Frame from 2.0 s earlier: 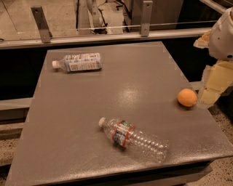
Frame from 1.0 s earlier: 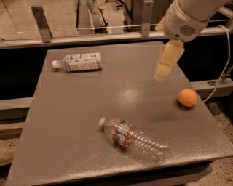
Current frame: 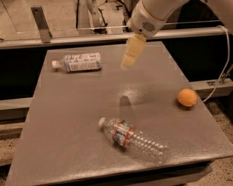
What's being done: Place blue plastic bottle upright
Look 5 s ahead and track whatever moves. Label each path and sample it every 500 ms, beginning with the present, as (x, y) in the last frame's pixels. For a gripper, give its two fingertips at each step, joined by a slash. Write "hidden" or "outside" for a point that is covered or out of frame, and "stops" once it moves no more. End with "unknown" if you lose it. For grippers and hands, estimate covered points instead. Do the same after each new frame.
blue plastic bottle with white label: (78, 63) (78, 63) (78, 63) (78, 63) (78, 63) (78, 63) (78, 63) (78, 56) (78, 48) (79, 40) (81, 35)
robot gripper with yellow fingers: (125, 68)/(127, 25) (103, 65)/(109, 27) (82, 63)/(91, 30) (68, 63)/(79, 35) (70, 69)/(79, 43) (72, 74)/(80, 50) (74, 72)/(79, 57) (74, 64)/(79, 50) (74, 56)/(79, 44) (75, 47)/(79, 36) (76, 40)/(78, 30)

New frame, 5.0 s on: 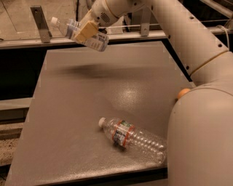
blue plastic bottle with white label: (81, 35) (84, 37) (91, 41) (110, 50) (127, 53) (143, 50) (155, 41) (156, 40) (158, 43) (160, 48) (162, 54)
robot gripper with yellow fingers: (76, 40)/(78, 30) (79, 42)/(80, 32) (86, 46)/(87, 36) (104, 55)/(106, 44) (121, 58)/(124, 46) (136, 56)/(140, 43) (148, 48)/(153, 35) (149, 47)/(156, 33) (152, 50)/(159, 37) (154, 56)/(162, 43) (157, 61)/(165, 48)

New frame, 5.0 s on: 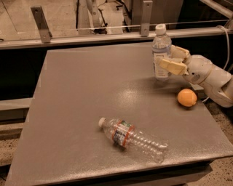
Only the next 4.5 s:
blue plastic bottle with white label: (162, 54) (165, 56) (169, 59) (172, 61) (173, 61) stops
robot gripper with yellow fingers: (157, 61)/(165, 48) (161, 63)/(169, 51) (164, 66)/(173, 53) (167, 67)/(176, 55) (167, 67)/(177, 56) (167, 74)/(182, 55) (170, 82)/(185, 53) (180, 81)/(196, 51) (197, 83)/(215, 51) (209, 85)/(227, 51)

